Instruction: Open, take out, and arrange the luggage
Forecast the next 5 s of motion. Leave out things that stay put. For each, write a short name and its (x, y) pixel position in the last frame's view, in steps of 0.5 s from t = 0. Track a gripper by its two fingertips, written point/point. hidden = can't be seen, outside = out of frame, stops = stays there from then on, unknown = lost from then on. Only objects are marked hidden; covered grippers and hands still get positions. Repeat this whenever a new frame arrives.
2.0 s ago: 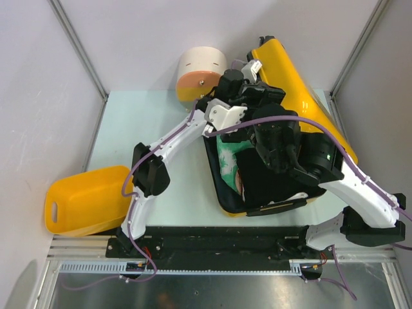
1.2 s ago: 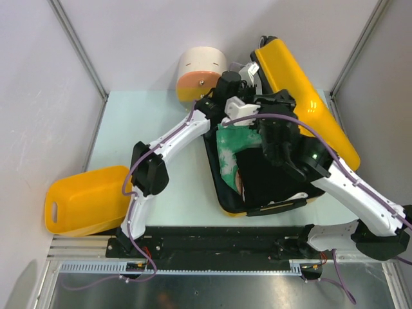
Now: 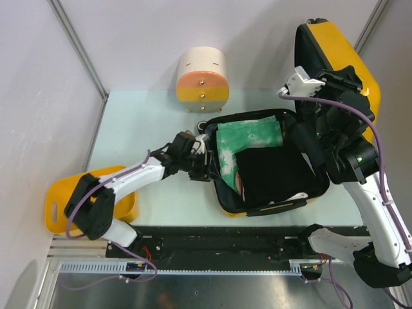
yellow hard-shell suitcase: (292, 127) (313, 123) (323, 112) (325, 104) (320, 101) (315, 100) (319, 105) stops
yellow plastic basket: (91, 201) (91, 201) (91, 201) (91, 201) (91, 201) (91, 201) (91, 201) (91, 201) (91, 201) (95, 199) (122, 180)
folded black garment: (276, 175) (288, 170) (300, 157) (298, 145) (289, 140) (284, 143) stops
folded white towel: (278, 178) (289, 173) (301, 160) (299, 148) (289, 143) (284, 145) stops
robot's left gripper: (211, 180)/(220, 179) (228, 170)/(228, 170) (242, 156)/(242, 156) (242, 136)/(242, 136) (231, 126)/(231, 126) (226, 135)/(226, 135) (228, 134)/(228, 134) (220, 123)/(236, 124) (120, 141)/(140, 143) (122, 179)/(139, 181) (164, 166)/(172, 170)
robot's right gripper: (340, 76)/(350, 66) (401, 66)/(402, 65) outside outside (401, 29)/(406, 27) (370, 24)/(375, 22) (375, 19)/(377, 19) (319, 47)/(354, 29) (287, 122)/(308, 103) (280, 144)/(298, 126) (284, 150)/(302, 132)

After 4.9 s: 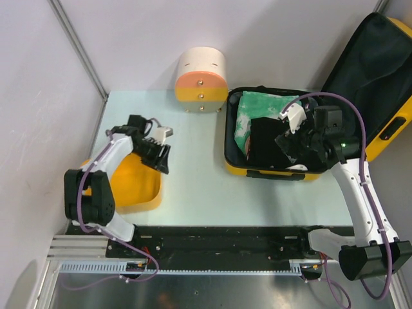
yellow plastic basket: (119, 183) (148, 154) (152, 150) (153, 149) (153, 149) (153, 149) (153, 149) (153, 149) (153, 149) (159, 150) (166, 151)
robot's left gripper: (160, 169)/(168, 172) (189, 142)/(196, 143) (190, 121)/(204, 127) (195, 118)/(210, 125) (195, 100)/(212, 104) (222, 120)/(237, 117) (230, 125)/(244, 121) (236, 129)/(250, 125) (251, 135)/(265, 129) (173, 132)/(184, 125) (195, 156)/(206, 151)
robot's right gripper: (284, 150)/(301, 133) (288, 150)/(306, 133) (293, 149)/(309, 141) (264, 163)/(274, 152) (262, 162)/(267, 153) (274, 149)/(274, 149) (258, 163)/(264, 153) (264, 152)/(264, 152) (278, 140)/(278, 140) (282, 139)/(282, 139) (296, 132)/(296, 132)

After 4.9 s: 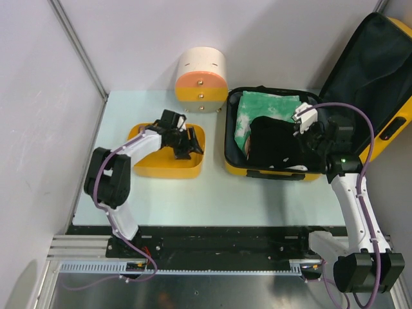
yellow plastic basket: (165, 151) (179, 150) stops
robot's left gripper: (191, 157)/(202, 153) (209, 143)/(221, 138) (218, 134)/(231, 134) (242, 150)/(253, 152) (254, 152)/(255, 152) (257, 150)/(257, 150) (259, 146)/(259, 146) (256, 142)/(257, 142) (245, 153)/(252, 152) (254, 155)/(254, 155) (262, 145)/(262, 145)
robot's right gripper: (295, 132)/(295, 132) (299, 130)/(299, 130) (308, 124)/(308, 124) (295, 131)/(295, 131) (282, 138)/(282, 138) (274, 144)/(279, 140) (251, 167)/(263, 152) (265, 148)/(265, 148) (264, 150)/(264, 150) (263, 153)/(265, 151) (254, 162)/(266, 150)

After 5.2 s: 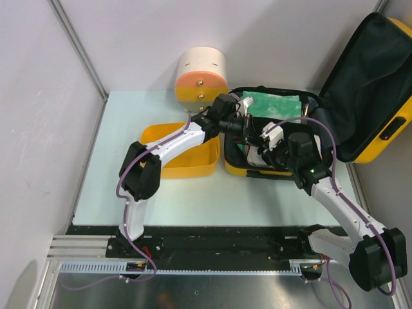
folded black garment: (285, 142) (285, 142) (284, 142) (272, 141) (257, 141) (243, 137) (224, 128) (191, 137) (179, 148) (177, 152) (177, 153)
robot's left gripper: (261, 145)/(262, 145) (248, 141)/(261, 135) (258, 141)/(270, 135) (251, 135)/(251, 135) (225, 137)/(225, 137) (224, 138)/(224, 138) (212, 125)/(212, 125) (163, 131)/(163, 131) (157, 150)/(157, 150) (154, 150)/(168, 151) (181, 105)/(196, 111)
robot's right gripper: (264, 152)/(264, 152) (269, 149)/(269, 149) (262, 152)/(262, 152) (255, 146)/(268, 136) (273, 147)/(286, 146) (277, 145)/(278, 146) (257, 135)/(257, 135) (214, 136)/(214, 136) (200, 153)/(200, 153) (192, 150)/(203, 144) (239, 111)/(256, 106)

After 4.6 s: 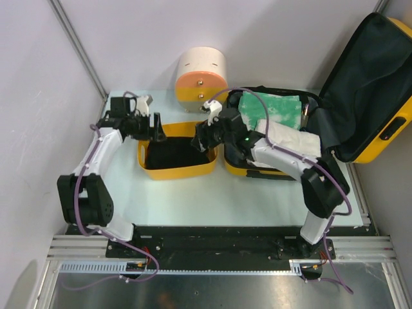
folded white towel: (284, 145) (284, 145) (284, 145) (283, 145) (282, 145) (278, 144) (270, 141) (262, 138) (258, 137) stops
robot's left gripper: (150, 136)/(166, 138) (215, 110)/(228, 118) (262, 138)/(273, 146) (252, 138)/(267, 145) (252, 144)/(266, 150) (249, 148)/(265, 154) (257, 149)/(257, 149) (234, 132)/(234, 132) (234, 135)/(234, 135) stops
robot's right gripper: (192, 142)/(204, 135) (266, 113)/(284, 112) (301, 145)/(318, 147) (300, 159)/(314, 160) (300, 160)/(314, 161) (300, 159)/(314, 160) (299, 158)/(314, 158) (295, 149)/(312, 150) (284, 146)/(296, 149) (278, 144)/(285, 147) (276, 147)/(281, 149)

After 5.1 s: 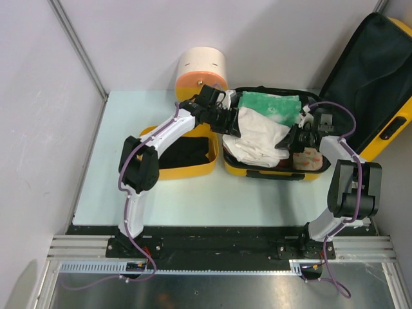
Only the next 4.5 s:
folded white towel: (256, 137) (256, 137) (256, 137) (256, 137) (257, 134) (253, 134) (248, 135) (243, 135) (239, 135) (239, 135)
robot's left gripper: (227, 133)/(239, 135) (213, 121)/(227, 124) (226, 131)/(236, 134) (232, 137)/(232, 137) (232, 129)/(232, 129) (230, 124)/(230, 124) (220, 126)/(220, 126) (213, 127)/(213, 127) (208, 126)/(208, 126) (211, 129)/(211, 129)
robot's right gripper: (277, 147)/(277, 147) (277, 143)/(277, 143) (276, 143)/(276, 143) (276, 143)/(276, 143) (279, 134)/(279, 134) (278, 132)/(279, 132) (272, 137)/(282, 139) (267, 141)/(278, 145) (257, 146)/(267, 149) (261, 150)/(271, 153)

